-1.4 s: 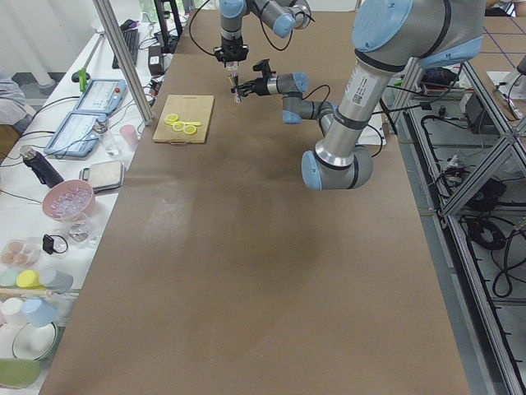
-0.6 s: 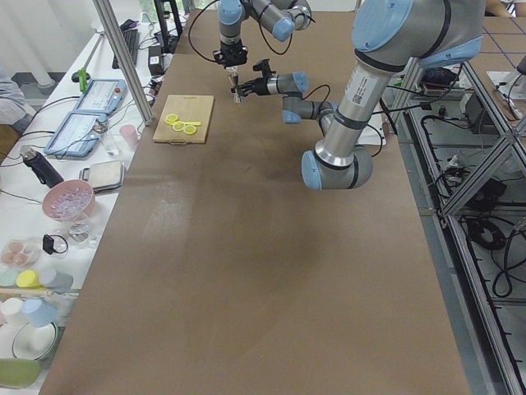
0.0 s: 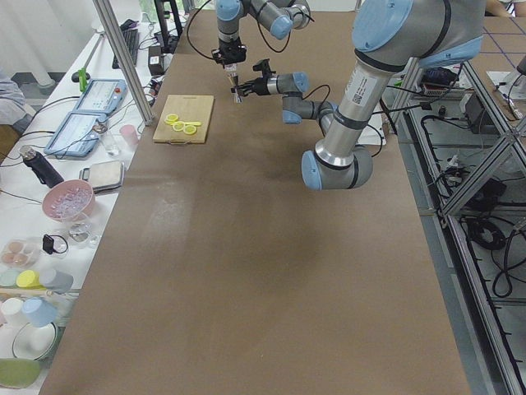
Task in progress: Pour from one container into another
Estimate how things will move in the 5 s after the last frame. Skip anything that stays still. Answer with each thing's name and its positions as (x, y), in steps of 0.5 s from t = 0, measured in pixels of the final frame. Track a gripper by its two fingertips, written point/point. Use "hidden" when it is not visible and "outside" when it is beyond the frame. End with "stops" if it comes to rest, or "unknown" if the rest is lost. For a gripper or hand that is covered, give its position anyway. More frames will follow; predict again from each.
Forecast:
steel double jigger: (235, 89) (235, 89) (235, 89) (235, 89) (233, 90) (231, 92) (214, 102) (197, 113) (193, 135) (193, 159) (198, 182)
small clear glass cup: (230, 67) (228, 60) (227, 53) (225, 46) (230, 44) (236, 44) (239, 45) (241, 47) (247, 54) (253, 63) (257, 69)
robot's left gripper: (232, 91)/(234, 89) (232, 91)/(234, 89) (232, 91)/(234, 89) (232, 91)/(234, 90) (231, 95)/(233, 93) (225, 95)/(227, 94) (202, 105)/(205, 104) (189, 121)/(192, 119) (189, 140)/(192, 137) (186, 162)/(189, 158) (193, 190)/(195, 186)
robot's right gripper: (236, 68)/(226, 70) (231, 66)/(221, 68) (226, 55)/(215, 56) (231, 51)/(221, 51) (237, 50)/(228, 48) (241, 50)/(232, 47) (242, 51)/(234, 49) (246, 53)/(239, 51) (250, 60)/(244, 58) (260, 72)/(252, 71) (261, 74)/(254, 73)

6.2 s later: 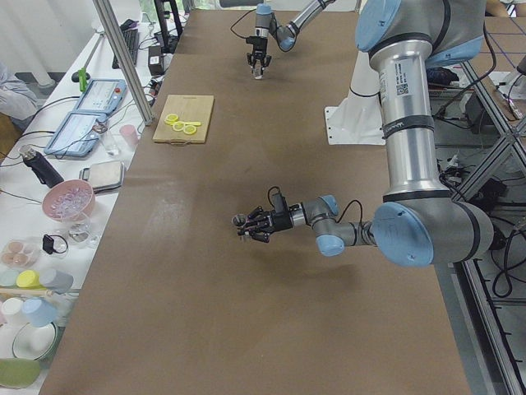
steel double jigger: (242, 228) (246, 230) (250, 232) stops
robot's left gripper: (239, 235)/(239, 230) (245, 238)/(244, 233) (247, 236)/(246, 231) (247, 236)/(246, 231) (247, 236)/(247, 230) (251, 239)/(250, 222) (253, 234)/(251, 214) (255, 231)/(255, 211) (265, 204)/(266, 184) (273, 185)/(273, 166) (254, 182)/(254, 164)
robot's right gripper: (262, 77)/(255, 76) (264, 77)/(252, 75) (264, 76)/(250, 74) (262, 74)/(249, 72) (259, 67)/(245, 65) (243, 47)/(230, 43) (229, 27)/(220, 22) (229, 14)/(224, 8) (235, 4)/outside (248, 4)/outside (253, 6)/outside

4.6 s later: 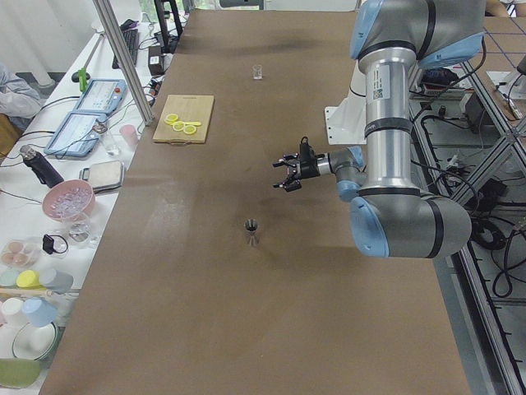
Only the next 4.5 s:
robot's left gripper: (272, 184)/(272, 165) (250, 183)/(250, 165) (228, 209)/(227, 188) (233, 250)/(231, 224) (250, 292)/(252, 262) (260, 309)/(266, 279) (259, 297)/(267, 267) (262, 288)/(268, 258) stops
robot's right gripper: (249, 5)/outside (253, 6)/outside (258, 9)/(256, 3) stops

